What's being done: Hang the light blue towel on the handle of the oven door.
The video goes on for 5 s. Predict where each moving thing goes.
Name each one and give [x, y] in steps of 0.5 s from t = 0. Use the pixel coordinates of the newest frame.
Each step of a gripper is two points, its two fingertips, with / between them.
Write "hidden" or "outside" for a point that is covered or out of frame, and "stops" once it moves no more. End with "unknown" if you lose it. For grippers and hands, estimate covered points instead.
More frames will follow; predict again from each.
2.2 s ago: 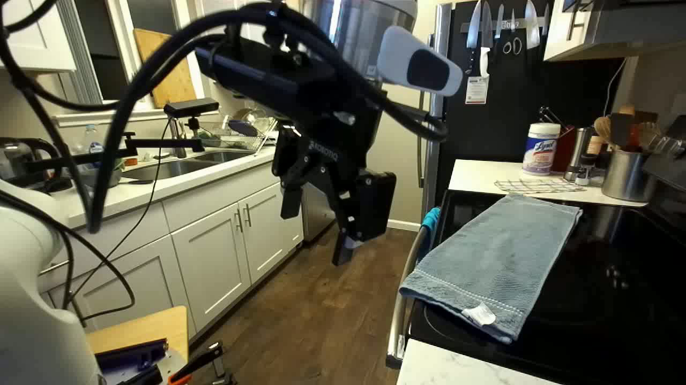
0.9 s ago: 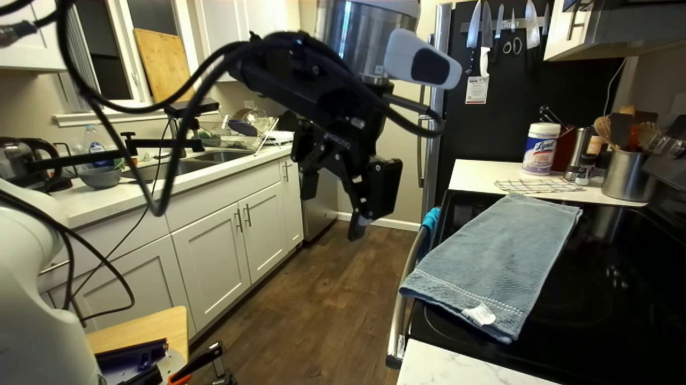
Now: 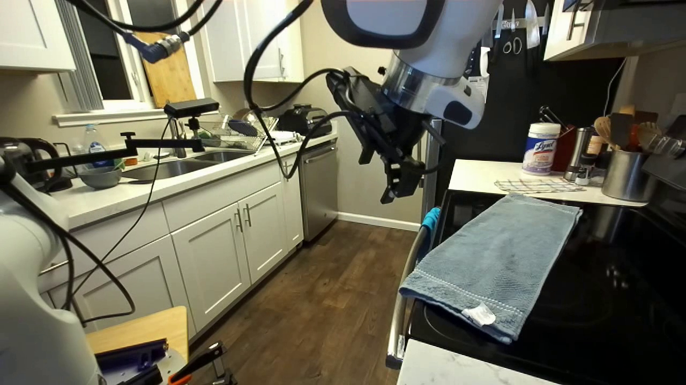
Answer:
gripper: [385, 202]/[365, 167] [400, 213]/[394, 177] [402, 218]/[409, 185] [431, 256]/[445, 222] [437, 278]/[453, 247] [437, 278]/[453, 247] [435, 278]/[455, 250] [439, 283]/[468, 261] [435, 290]/[465, 271] [440, 302]/[471, 280] [438, 315]/[469, 291]

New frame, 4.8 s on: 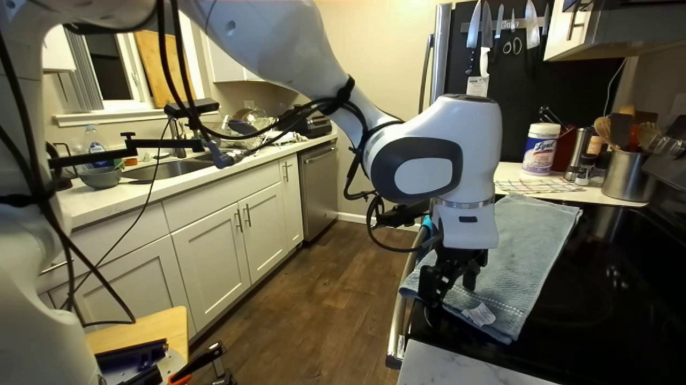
light blue towel: [495, 261] [495, 261] [496, 260] [497, 259] [501, 251] [504, 243] [508, 235] [500, 228] [492, 220] [482, 206] [475, 196]
gripper: [437, 313]/[468, 290] [442, 314]/[473, 288] [443, 309]/[473, 282] [447, 303]/[466, 285] [455, 294]/[459, 290] [458, 272]/[461, 270] [461, 246]/[464, 244] [449, 220]/[452, 218] [440, 202]/[443, 201] [435, 166]/[439, 164] [435, 146]/[438, 144]

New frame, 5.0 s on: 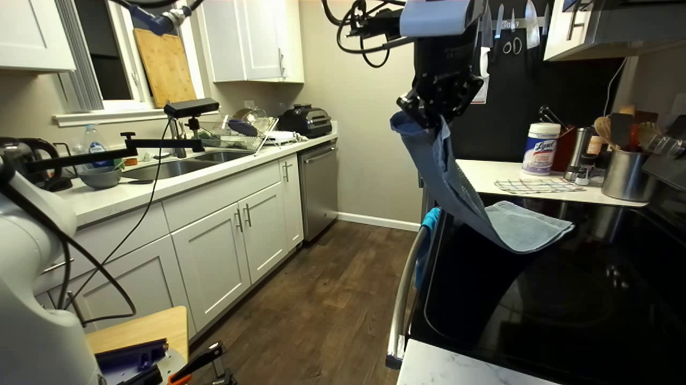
light blue towel: [475, 196] [461, 182] [445, 171] [427, 161] [413, 152] [412, 139] [409, 132] [406, 128] [399, 119] [384, 110] [372, 113]
gripper: [435, 146]/[438, 144] [433, 121]/[437, 119] [412, 104]/[416, 103] [389, 77]/[393, 76] [379, 55]/[383, 53] [384, 35]/[388, 33] [381, 24]/[384, 21] [381, 14]/[385, 12] outside outside outside

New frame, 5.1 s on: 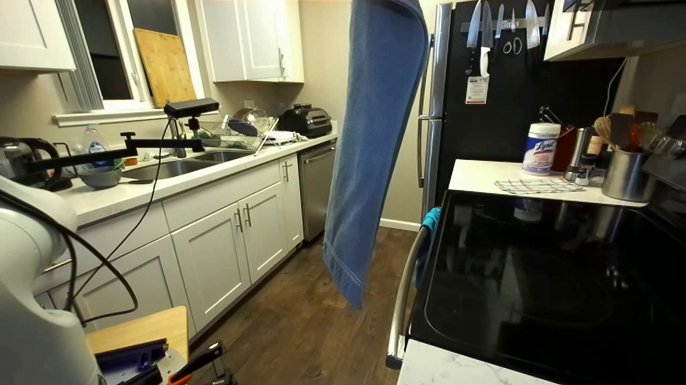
light blue towel: [369, 114] [412, 112] [422, 123] [427, 126] [438, 118] [449, 111] [450, 123] [442, 155] [435, 187] [426, 210] [416, 232]
gripper: outside outside outside outside outside outside outside [457, 40]/[461, 39] [443, 92]/[447, 92] [425, 123]/[428, 123] [408, 147]/[411, 147]

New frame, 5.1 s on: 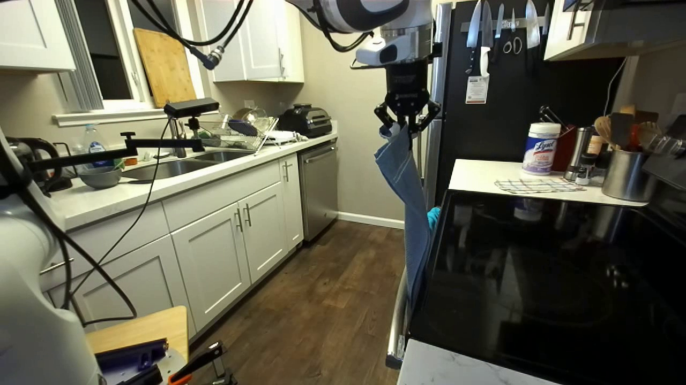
light blue towel: [415, 235] [408, 243] [402, 251] [394, 257] [388, 262] [386, 266] [385, 269] [387, 272] [388, 275] [389, 279] [388, 285]
gripper: [406, 149]/[409, 149] [386, 162]/[389, 162] [363, 176]/[365, 176] [333, 187]/[335, 187] [324, 204]/[326, 204] [320, 215]/[322, 215] [319, 222]/[321, 223] [328, 235]/[329, 236] [334, 243]/[336, 244] [325, 266]/[327, 266] [322, 287]/[324, 287]

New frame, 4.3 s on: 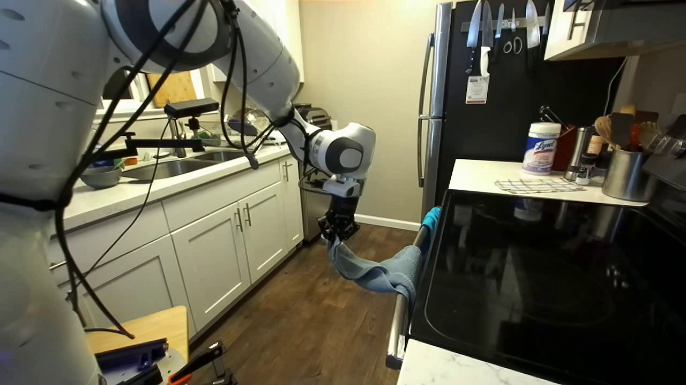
light blue towel: [389, 277] [389, 282] [388, 288] [389, 291] [394, 304] [398, 308] stops
gripper: [331, 253]/[333, 253] [321, 281]/[323, 281] [328, 290]/[330, 290] [333, 296]/[335, 296] [327, 298]/[336, 297] [320, 298]/[344, 295] [315, 298]/[345, 292] [304, 296]/[336, 289] [302, 294]/[335, 284] [305, 280]/[337, 268] [309, 257]/[340, 245]

